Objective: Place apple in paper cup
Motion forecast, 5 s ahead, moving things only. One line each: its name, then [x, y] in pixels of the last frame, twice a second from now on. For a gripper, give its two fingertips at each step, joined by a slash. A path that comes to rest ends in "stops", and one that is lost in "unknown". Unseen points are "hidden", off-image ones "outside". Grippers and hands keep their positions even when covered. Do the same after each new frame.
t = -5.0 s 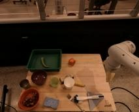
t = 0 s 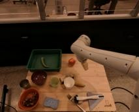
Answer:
robot's right gripper: [86, 70]/[78, 58] [85, 70]/[77, 58] [84, 69]/[76, 58] [85, 69]/[76, 59] [85, 69]/[76, 59] [85, 68]/[75, 59] [85, 68]/[75, 59] [84, 67]/[75, 59] [84, 67]/[74, 59] [84, 67]/[74, 59] [83, 67]/[73, 60]

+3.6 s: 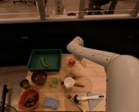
robot's right gripper: [84, 67]/[75, 59] [84, 67]/[74, 59] [84, 67]/[74, 59] [82, 67]/[72, 60] [81, 66]/[70, 59] [79, 65]/[69, 59] [77, 66]/[67, 60] [74, 66]/[69, 63] [72, 65]/[72, 65] [72, 64]/[71, 64] [71, 63]/[70, 63]

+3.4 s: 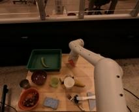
robot's right gripper: [75, 66]/[69, 63] [72, 65]/[71, 64] [72, 65]/[71, 64] [71, 63]/[70, 63] [70, 61]/[70, 61] [71, 62]/[70, 62] [72, 64]/[71, 63] [72, 65]/[71, 65] [71, 66]/[71, 65] [70, 66]/[70, 66] [70, 67]/[69, 67]

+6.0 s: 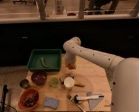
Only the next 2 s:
red apple: [71, 66] [71, 67] [70, 68] [70, 69] [69, 70]
robot's right gripper: [69, 68]/[68, 68] [68, 69]/[67, 69] [68, 70]/[67, 70] [67, 71]/[66, 71] [66, 72]/[65, 72]

